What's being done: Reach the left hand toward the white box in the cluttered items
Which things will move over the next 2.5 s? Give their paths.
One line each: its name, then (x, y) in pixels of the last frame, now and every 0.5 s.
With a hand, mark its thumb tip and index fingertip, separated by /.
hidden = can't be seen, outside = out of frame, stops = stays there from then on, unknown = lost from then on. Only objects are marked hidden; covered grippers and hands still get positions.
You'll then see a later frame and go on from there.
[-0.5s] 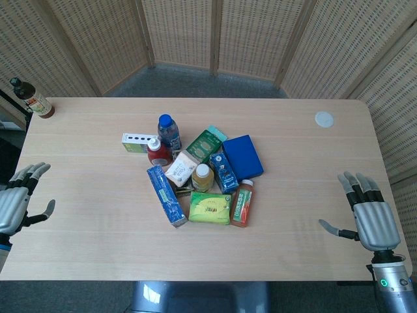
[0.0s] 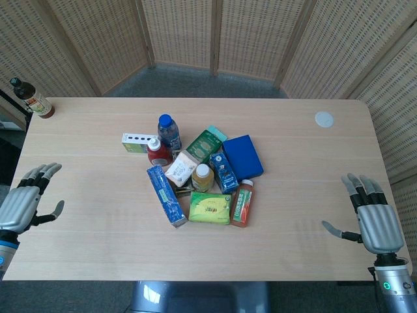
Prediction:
long blue box: (167, 196) (167, 196) (167, 196) (167, 196) (164, 199) (151, 209)
white box: (182, 168) (182, 168) (182, 168) (182, 168) (177, 178) (173, 183)
left robot hand: (63, 201)/(61, 165) (92, 204)/(103, 168) (130, 216)/(158, 181) (150, 214)/(179, 181) (156, 219)/(177, 193) (154, 225)/(171, 203)
right robot hand: (323, 222)/(343, 177) (321, 223)/(341, 177) (324, 223)/(345, 175) (335, 224)/(358, 177) stops

